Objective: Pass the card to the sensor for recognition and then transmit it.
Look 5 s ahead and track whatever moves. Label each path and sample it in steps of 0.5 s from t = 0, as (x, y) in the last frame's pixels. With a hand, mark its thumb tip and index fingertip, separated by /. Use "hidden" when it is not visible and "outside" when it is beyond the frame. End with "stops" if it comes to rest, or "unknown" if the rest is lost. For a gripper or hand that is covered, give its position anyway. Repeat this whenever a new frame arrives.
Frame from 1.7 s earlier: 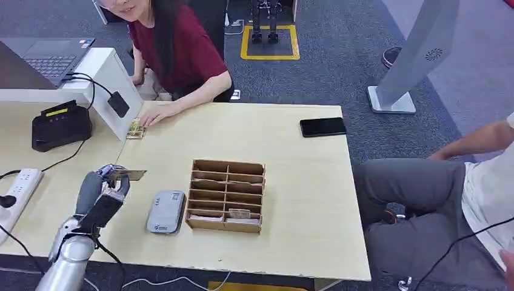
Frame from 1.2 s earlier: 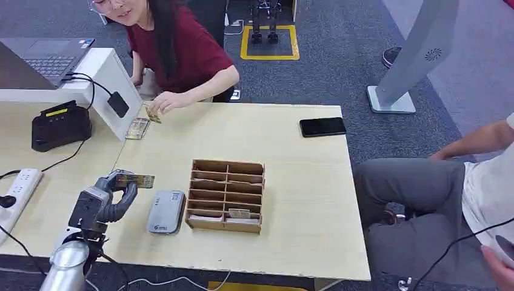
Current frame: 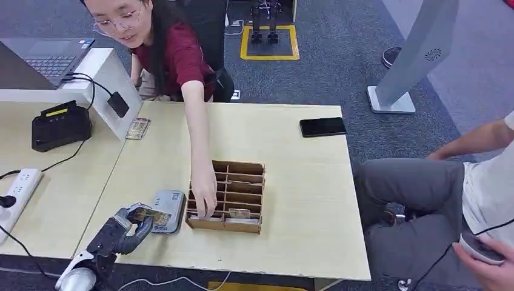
gold patterned card: (153, 216) (156, 209) (160, 202) (160, 202) (160, 202) (162, 199) (167, 196) (157, 184) (137, 164) (136, 126) (144, 115)
gold patterned card: (205, 215) (205, 217) (206, 218) (210, 222) (214, 227) stops
wooden card organizer: (226, 195) (226, 195) (226, 195) (231, 199) (235, 203) stops
gray card reader: (165, 211) (165, 211) (165, 211) (165, 211) (165, 211) (166, 211) (167, 211) (178, 210) (186, 209) stops
white handheld controller: (483, 248) (480, 252) (478, 256) (472, 254) (459, 250) (446, 244) (457, 239) (486, 237) (474, 216) (437, 183) (431, 177)
robot hand: (149, 219)/(145, 208) (154, 212)/(149, 202) (158, 206)/(152, 196) (158, 206)/(152, 195) (158, 206)/(152, 194) (160, 203)/(156, 190) (163, 201)/(160, 188) (154, 188)/(148, 179) (136, 169)/(125, 162) (136, 130)/(130, 121) (143, 118)/(137, 109)
woman's right hand (as seen in image): (199, 211)/(202, 217) (196, 188)/(193, 196) (193, 165)/(185, 175) (201, 163)/(200, 171) (193, 158)/(198, 168) (163, 141)/(165, 159) (153, 128)/(147, 141) (147, 121)/(138, 131) (147, 120)/(138, 129) (149, 118)/(142, 131) (153, 99)/(159, 117)
man's controller hand: (480, 238)/(454, 245) (477, 241)/(452, 250) (474, 245)/(449, 255) (467, 242)/(444, 254) (454, 238)/(433, 251) (440, 234)/(421, 245) (457, 227)/(431, 234) (490, 225)/(463, 230) (484, 206)/(450, 211) (451, 182)/(413, 179) (443, 172)/(407, 171)

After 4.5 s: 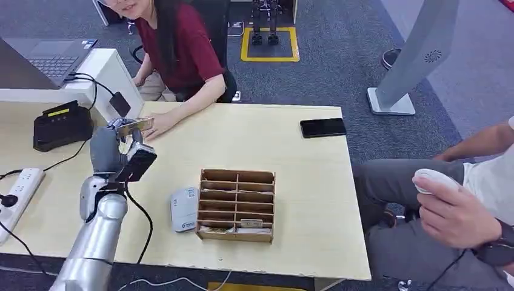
gold patterned card: (136, 126) (144, 115) (152, 121) (141, 124) stops
gray card reader: (186, 209) (186, 209) (186, 209) (186, 209) (186, 209) (174, 212) (170, 211) stops
white handheld controller: (437, 183) (431, 177) (455, 178) hidden hidden hidden hidden hidden hidden hidden hidden
robot hand: (136, 130)/(130, 121) (143, 118)/(137, 109) (142, 132)/(133, 90) (138, 165)/(136, 116) (151, 207)/(148, 156) (195, 237)/(205, 195) (222, 238)/(241, 201) (218, 240)/(236, 202) (210, 237)/(226, 198) (201, 235)/(216, 195) (187, 255)/(207, 213)
woman's right hand (as seen in image): (149, 118)/(142, 131) (153, 99)/(159, 117) (165, 116)/(162, 121) (139, 115)/(138, 123) (169, 167)/(175, 178) (160, 182)/(167, 191) (197, 161)/(202, 170) (216, 155)/(228, 163) stops
man's controller hand: (451, 182)/(413, 179) (443, 172)/(407, 171) (468, 176)/(431, 173) outside outside outside (512, 196)/(504, 199) (513, 199)/(508, 202) outside outside outside

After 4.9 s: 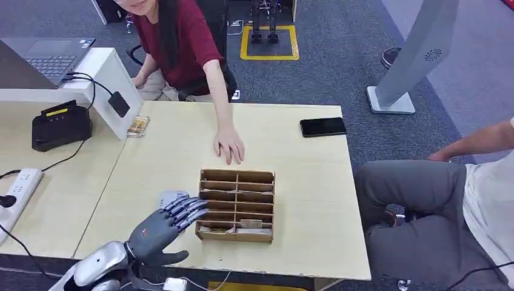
robot hand: (189, 253)/(208, 211) (179, 260)/(202, 220) (194, 250)/(215, 209) (199, 248)/(221, 207) (200, 251)/(221, 209) (201, 254)/(222, 213) (203, 256)/(224, 214) (208, 254)/(228, 213) (210, 254)/(230, 213) (213, 240)/(221, 221) (214, 234)/(218, 225)

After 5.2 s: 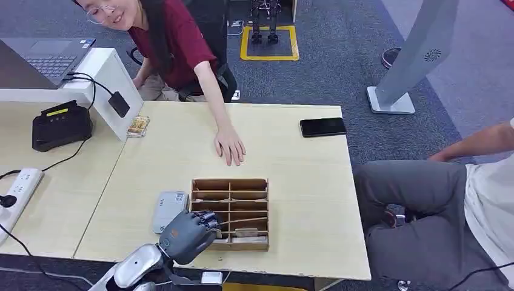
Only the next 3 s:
gold patterned card: (210, 231) (149, 153) (94, 86) (104, 85) (124, 103) (132, 113) (135, 125)
white handheld controller: hidden hidden (508, 217) (484, 225) (483, 232) (505, 259) hidden
robot hand: (214, 234)/(218, 225) (147, 152)/(153, 147) (88, 84)/(97, 79) (105, 87)/(108, 77) (122, 106)/(124, 96) (124, 143)/(123, 115) (116, 191)/(110, 141)
woman's right hand (as seen in image): (220, 156)/(229, 166) (220, 156)/(229, 165) (190, 130)/(195, 145) (118, 90)/(117, 96) (133, 100)/(133, 106) (139, 109)/(138, 118) (141, 117)/(137, 131)
man's controller hand: outside outside (513, 216)/(496, 223) (504, 223)/(463, 230) (500, 227)/(457, 232) (512, 256)/(490, 260) outside

